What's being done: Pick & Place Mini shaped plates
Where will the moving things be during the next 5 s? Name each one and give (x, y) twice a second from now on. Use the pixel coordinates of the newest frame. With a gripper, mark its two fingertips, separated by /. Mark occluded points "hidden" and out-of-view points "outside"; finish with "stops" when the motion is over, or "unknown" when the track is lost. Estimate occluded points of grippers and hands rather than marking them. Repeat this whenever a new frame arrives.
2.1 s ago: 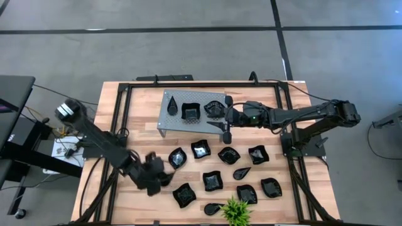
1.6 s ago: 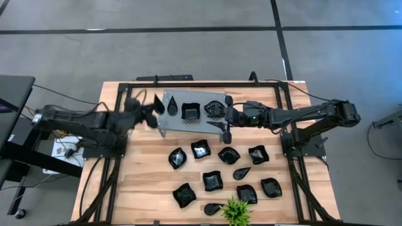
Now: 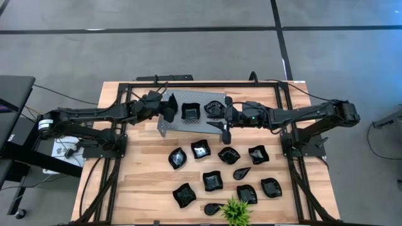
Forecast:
black square plate: (200, 149) (200, 149) (200, 149) (200, 149) (200, 149) (200, 149) (190, 147) (188, 118) (190, 107) stops
robot's left gripper: (170, 103)/(170, 103) (169, 102)/(170, 103) (168, 107)/(169, 109) (171, 121)/(172, 124) (172, 121)/(173, 124) (172, 121)/(173, 124) (172, 121)/(173, 124) (173, 127)/(173, 130) (173, 127)/(173, 130) (173, 128)/(173, 131) (170, 144)/(170, 147)
robot's right gripper: (206, 122)/(207, 117) (203, 124)/(204, 119) (200, 143)/(199, 138) (199, 163)/(198, 158) (202, 159)/(202, 153) (203, 156)/(203, 155) (191, 156)/(191, 156) (190, 120)/(190, 120) (191, 113)/(191, 113) (192, 117)/(192, 113) (211, 136)/(210, 131)

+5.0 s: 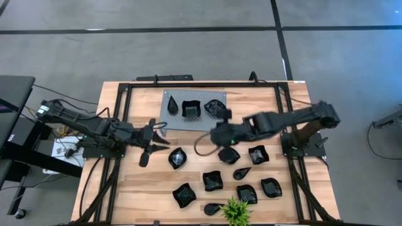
robot's left gripper: (170, 144)/(170, 147) (163, 162)/(162, 165) (169, 170)/(168, 173) (172, 165)/(171, 168) (173, 163)/(172, 166) (173, 161)/(172, 163) (175, 159)/(175, 159) (174, 166)/(174, 166) (174, 170)/(174, 170) (173, 170)/(173, 171) (175, 166)/(175, 168)
robot's right gripper: (211, 136)/(210, 131) (210, 154)/(209, 149) (208, 153)/(208, 148) (206, 150)/(205, 145) (206, 150)/(205, 145) (206, 151)/(205, 145) (206, 151)/(205, 146) (197, 160)/(196, 155) (185, 166)/(183, 162) (185, 168)/(184, 167) (185, 168)/(185, 168)

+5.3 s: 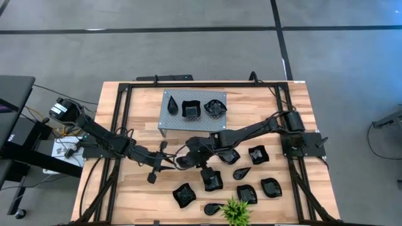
black leaf-shaped plate: (185, 161) (206, 120) (217, 98) (217, 102) (217, 104) stops
robot's right gripper: (189, 168)/(189, 168) (207, 132)/(207, 132) (213, 104)/(213, 104) (212, 106)/(212, 106) (215, 110)/(215, 110) (213, 109)/(215, 107) (213, 110)/(214, 108) (212, 113)/(213, 111) (212, 109)/(213, 109) (206, 111)/(206, 111) (219, 110)/(219, 110)

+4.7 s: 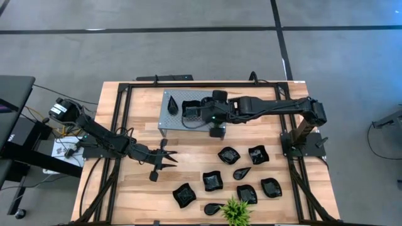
black square plate: (213, 181) (213, 181) (213, 181) (213, 181) (213, 181) (213, 181) (213, 181) (213, 180) (208, 177) (198, 156) (192, 120)
robot's left gripper: (177, 163)/(176, 166) (177, 162)/(177, 166) (178, 162)/(177, 165) (178, 162)/(177, 165) (175, 172)/(174, 175) stops
robot's right gripper: (208, 112)/(208, 112) (219, 110)/(219, 110) (219, 110)/(219, 108) (216, 129)/(216, 126) (214, 161)/(214, 158) (208, 185)/(207, 181) (214, 196)/(213, 192) (213, 190)/(212, 186) (214, 185)/(214, 184) (207, 159)/(207, 159) (194, 114)/(194, 113)

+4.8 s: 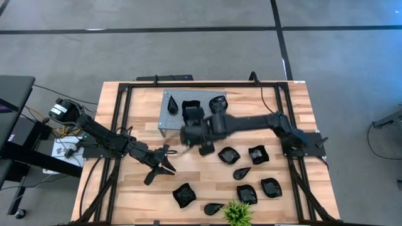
black square plate: (193, 131) (191, 104) (191, 108) stops
black square plate: (184, 195) (184, 195) (184, 195) (184, 195) (184, 195) (184, 195) (184, 195) (185, 182) (187, 150) (190, 118) (191, 100)
robot's left gripper: (175, 172)/(174, 175) (175, 172)/(174, 175) (175, 172)/(174, 175) (175, 172)/(174, 175) (171, 187)/(169, 190) (176, 186)/(173, 191) (175, 196)/(172, 200) (174, 195)/(172, 198) (177, 192)/(177, 192) (186, 150)/(186, 150) (186, 108)/(186, 108)
robot's right gripper: (195, 130)/(195, 129) (189, 109)/(189, 109) (191, 115)/(191, 114) (190, 122)/(190, 119) (206, 146)/(205, 142) (224, 155)/(224, 151) (228, 144)/(228, 140) stops

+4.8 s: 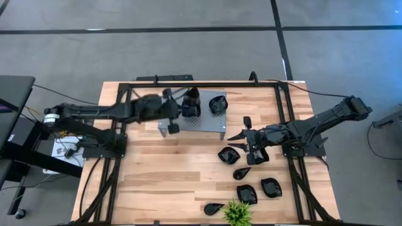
black square plate: (191, 99) (191, 102) (191, 106) stops
robot's left gripper: (189, 109)/(189, 110) (187, 111)/(187, 111) (185, 113)/(185, 114) (187, 130)/(186, 134) (179, 155)/(178, 158) (169, 151)/(167, 154) stops
robot's right gripper: (228, 145)/(228, 141) (228, 145)/(228, 142) (228, 145)/(228, 142) (227, 145)/(227, 141) (218, 144)/(218, 140) (202, 157)/(201, 153) (216, 161)/(217, 158) (219, 159)/(220, 156) (218, 159)/(220, 157) (221, 159)/(222, 156) (222, 158)/(222, 158)

